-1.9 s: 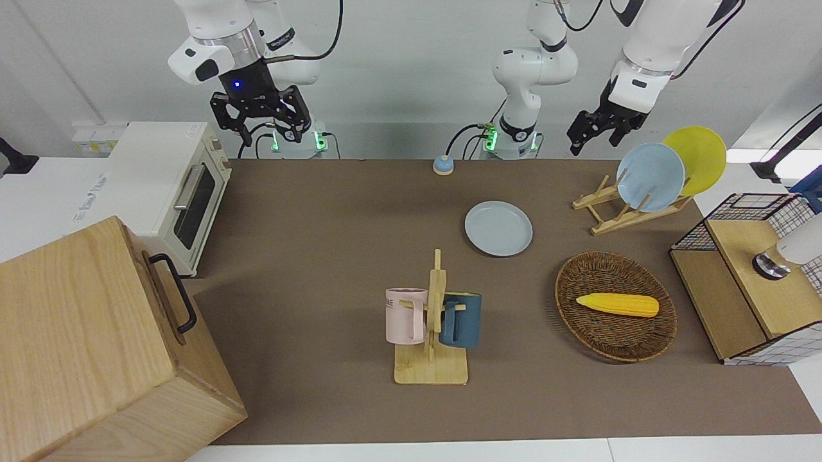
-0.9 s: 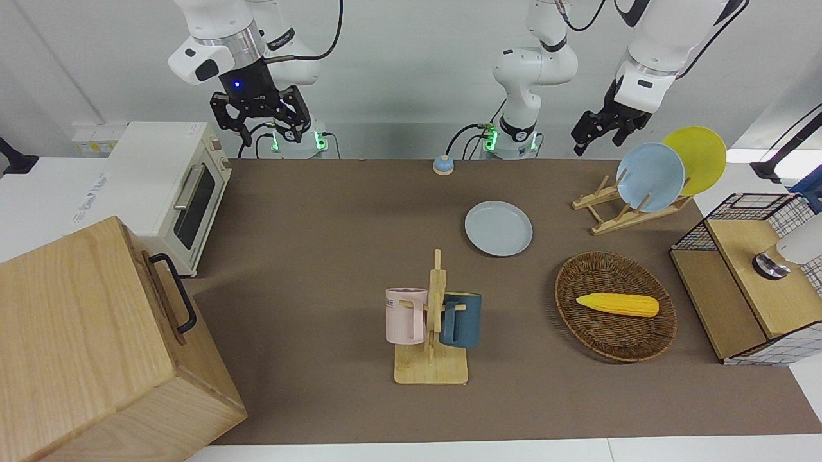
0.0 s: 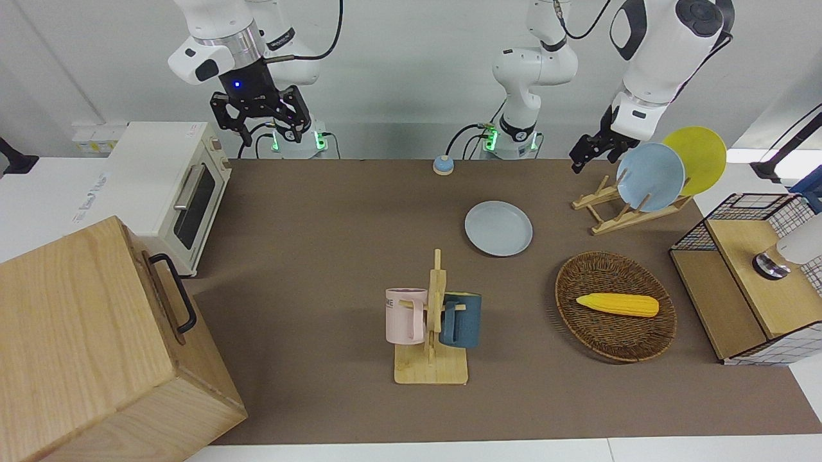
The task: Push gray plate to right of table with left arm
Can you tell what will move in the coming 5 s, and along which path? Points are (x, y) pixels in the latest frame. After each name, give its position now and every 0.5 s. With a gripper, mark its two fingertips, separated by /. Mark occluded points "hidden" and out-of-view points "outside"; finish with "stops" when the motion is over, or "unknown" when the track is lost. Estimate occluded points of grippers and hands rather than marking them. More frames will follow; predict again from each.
gray plate: (498, 228) (498, 228) (498, 228) (498, 228) (498, 228) (498, 228) (498, 228) (490, 229) (482, 230) (476, 231) (468, 231)
robot's left gripper: (577, 170)/(609, 160) (562, 194)/(592, 184) (547, 206)/(575, 197) (529, 220)/(554, 210) (525, 224)/(549, 214) (517, 225)/(540, 218) (517, 226)/(534, 221) (520, 224)/(522, 224) (510, 224)/(512, 224) (498, 222)/(499, 222) (476, 220)/(478, 219)

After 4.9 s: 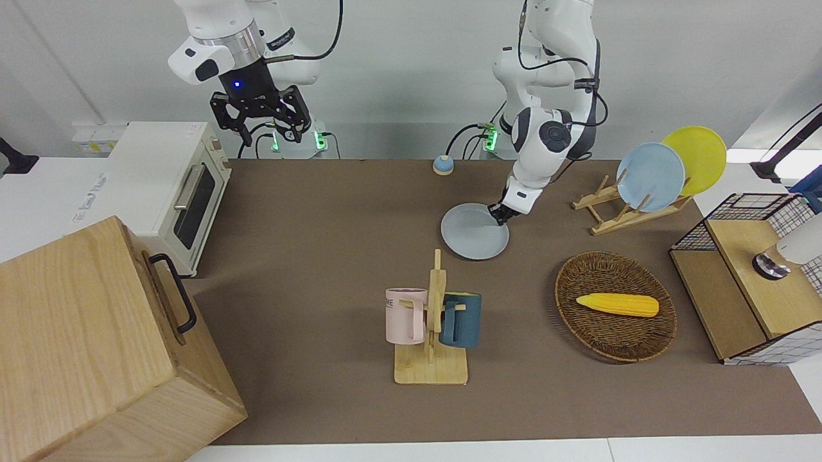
gray plate: (474, 231) (438, 228) (428, 226) (418, 226) (407, 227) (392, 226) (382, 226) (374, 226) stops
robot's left gripper: (479, 220)/(480, 220) (466, 219)/(467, 219) (455, 217)/(456, 216) (443, 215)/(444, 215) (426, 218)/(427, 217) (415, 216)/(416, 216) (409, 217)/(410, 217) (401, 215)/(402, 214) (393, 220)/(405, 217) (388, 220)/(415, 213) (411, 215)/(441, 207)

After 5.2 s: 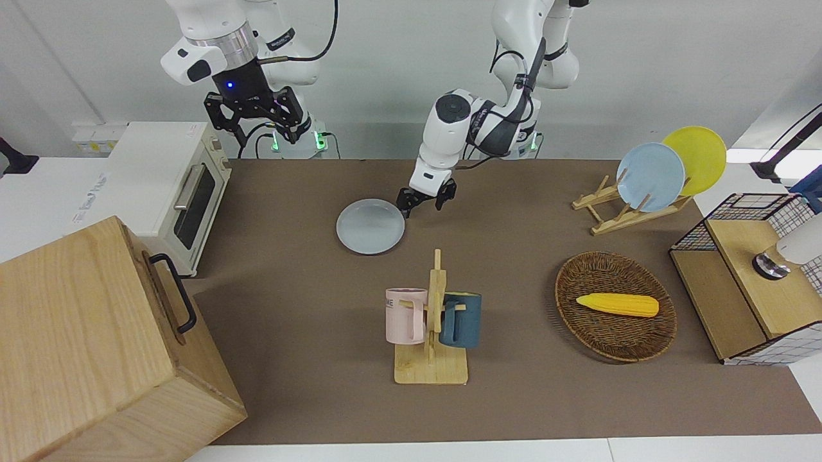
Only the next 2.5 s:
robot's left gripper: (426, 210)/(456, 202) (482, 204)/(513, 196) (530, 191)/(561, 184) (565, 172)/(598, 167) (579, 160)/(614, 154) (589, 163)/(624, 157)

